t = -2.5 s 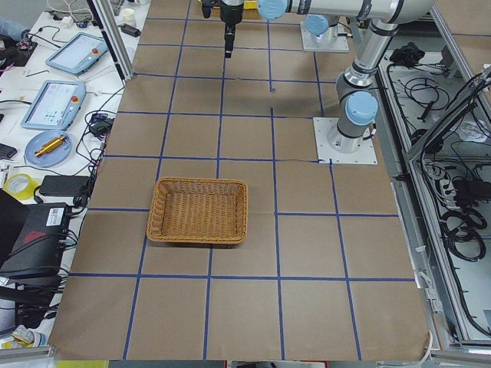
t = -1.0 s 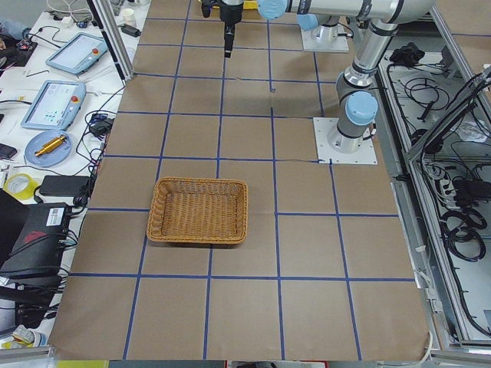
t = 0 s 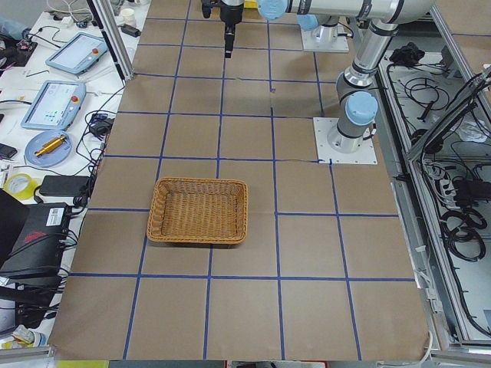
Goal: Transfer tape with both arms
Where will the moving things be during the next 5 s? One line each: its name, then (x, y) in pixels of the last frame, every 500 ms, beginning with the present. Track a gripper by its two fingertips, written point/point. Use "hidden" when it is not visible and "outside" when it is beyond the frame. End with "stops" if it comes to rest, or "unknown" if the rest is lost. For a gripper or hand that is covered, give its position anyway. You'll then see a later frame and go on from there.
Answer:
yellow tape roll: hidden hidden hidden (219, 44) (222, 64) (222, 72) stops
left gripper: outside outside outside (213, 41)/(217, 41) (213, 63)/(218, 62) (212, 68)/(219, 68) (212, 70)/(220, 69) outside outside outside outside
right gripper: (228, 57)/(228, 54) (228, 57)/(228, 54) (228, 57)/(228, 54) (227, 57)/(227, 54) (227, 57)/(227, 54) (227, 57)/(228, 54) (225, 58)/(226, 54) (222, 59)/(223, 54) (219, 65)/(219, 57) (218, 72)/(219, 64) (220, 77)/(221, 71)

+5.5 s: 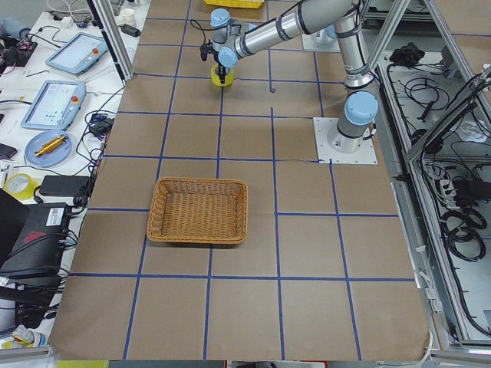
yellow tape roll: (222, 75) (214, 79) (205, 83) (204, 127) (204, 176) (197, 198) (196, 206) stops
right gripper: (222, 83)/(222, 78) (213, 88)/(213, 84) (204, 93)/(204, 89) (199, 139)/(199, 135) (193, 192)/(195, 188) (183, 215)/(186, 210) (177, 217)/(184, 208) (180, 194)/(189, 185) (197, 143)/(203, 136) (215, 92)/(218, 87) (226, 57)/(227, 54)

